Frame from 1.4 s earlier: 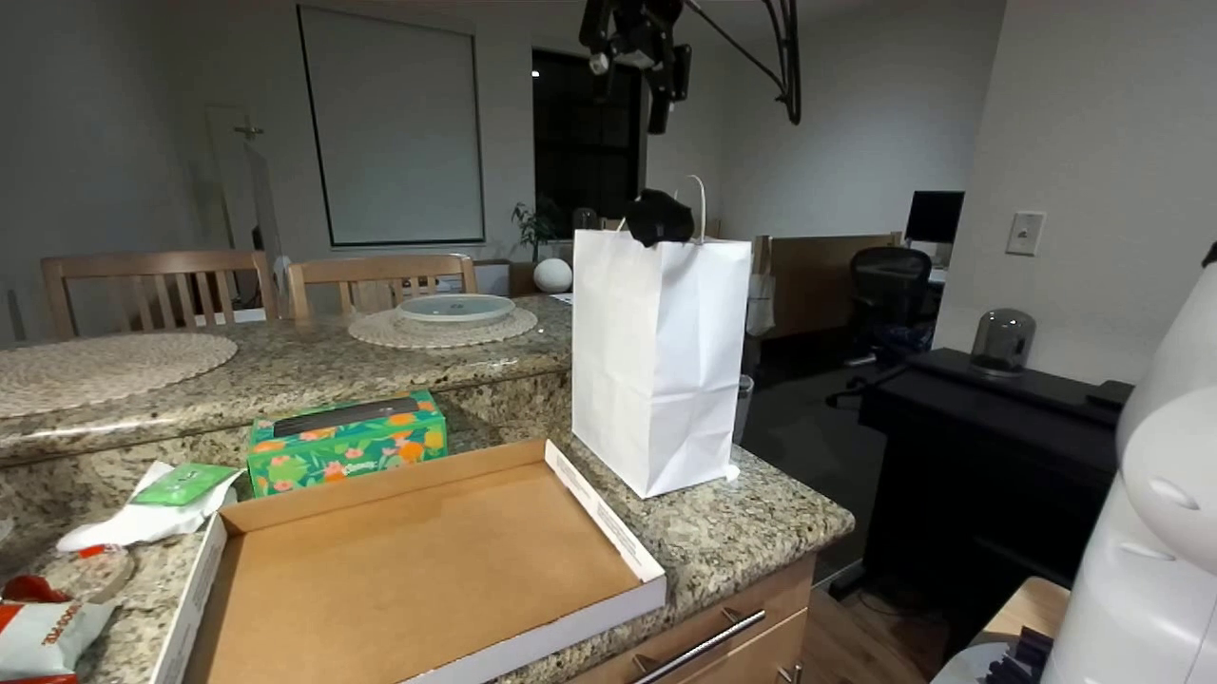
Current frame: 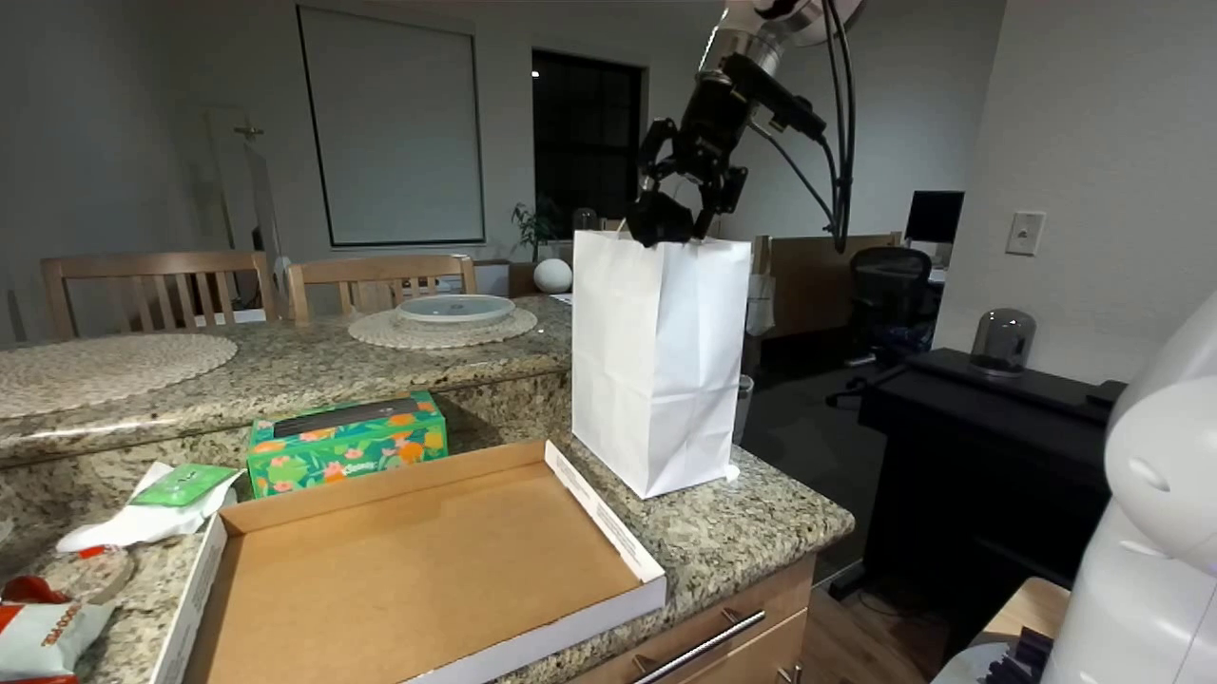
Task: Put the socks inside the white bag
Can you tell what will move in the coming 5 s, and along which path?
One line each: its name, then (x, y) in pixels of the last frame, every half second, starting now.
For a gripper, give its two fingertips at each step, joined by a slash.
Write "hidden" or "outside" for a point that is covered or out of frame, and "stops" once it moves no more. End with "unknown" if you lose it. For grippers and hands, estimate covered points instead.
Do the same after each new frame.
black socks: (658, 217) (656, 216) (649, 213) (644, 202) (646, 163) (658, 147) (671, 148) hidden hidden hidden hidden
gripper: (695, 239)/(644, 215) (674, 241)/(647, 228) (658, 229)/(656, 227) (650, 208)/(648, 207) (646, 148)/(644, 146) (660, 133)/(658, 130) (671, 144)/(669, 142) (678, 156)/(655, 132) (690, 125)/(641, 92) (619, 122)/(553, 97) (634, 190)/(552, 182)

